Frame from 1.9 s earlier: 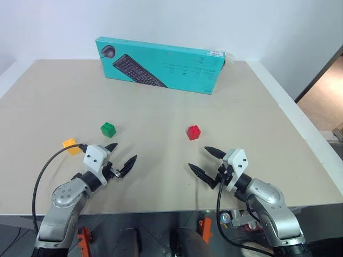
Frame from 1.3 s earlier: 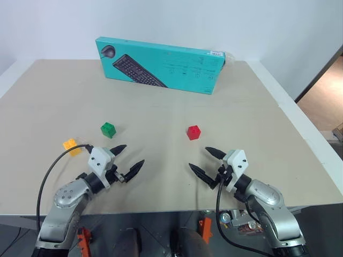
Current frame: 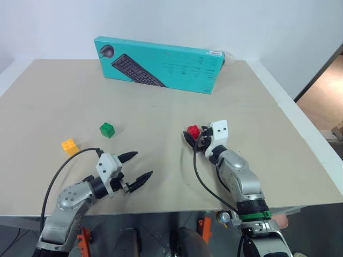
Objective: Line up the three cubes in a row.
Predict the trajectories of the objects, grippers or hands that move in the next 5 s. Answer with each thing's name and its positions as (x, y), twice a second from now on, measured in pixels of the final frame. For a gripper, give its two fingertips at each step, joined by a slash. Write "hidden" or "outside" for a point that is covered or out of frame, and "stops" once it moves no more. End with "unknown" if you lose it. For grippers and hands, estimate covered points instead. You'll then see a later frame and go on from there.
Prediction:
red cube: (193, 132) (183, 136) (171, 142) (170, 147) (170, 150) stops
green cube: (107, 130) (107, 130) (107, 130) (107, 130) (107, 130) (107, 130) (107, 130) (107, 130) (107, 130) (108, 131) (131, 141)
left gripper: (138, 152)/(153, 171) (139, 154)/(153, 172) (138, 156)/(153, 174) (136, 157)/(151, 176) (135, 156)/(151, 176) (121, 148)/(139, 162) (98, 130)/(119, 137) (98, 128)/(119, 136) (100, 125)/(118, 131) (103, 126)/(116, 130) (129, 135)/(138, 145)
right gripper: (201, 126)/(183, 131) (186, 131)/(175, 139) (172, 135)/(165, 148) (170, 140)/(165, 153) (165, 142)/(165, 160) (173, 136)/(171, 158) (171, 134)/(165, 159) (173, 131)/(166, 155) (175, 128)/(167, 153) (177, 128)/(169, 153) (179, 133)/(171, 158)

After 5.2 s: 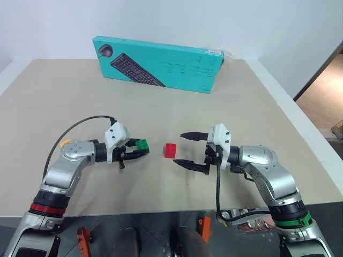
green cube: (143, 147) (146, 150) (149, 153) stops
yellow cube: (71, 147) (71, 147) (71, 147) (71, 147) hidden (71, 147) (79, 148) (116, 150) (127, 154) (129, 157) (128, 158)
left gripper: (142, 140)/(149, 152) (146, 142)/(152, 155) (149, 144)/(154, 158) (136, 136)/(145, 155) (85, 126)/(108, 131) (60, 140)/(83, 135) (73, 142)/(86, 142) (113, 143)/(124, 150) (128, 146)/(135, 157) (131, 149)/(136, 161) (129, 147)/(134, 161)
right gripper: (180, 135)/(173, 160) (182, 139)/(174, 163) (182, 138)/(175, 162) (182, 139)/(174, 163) (177, 138)/(171, 163) (175, 140)/(171, 165) (177, 140)/(172, 165) (179, 140)/(174, 165) (182, 141)/(176, 165) stops

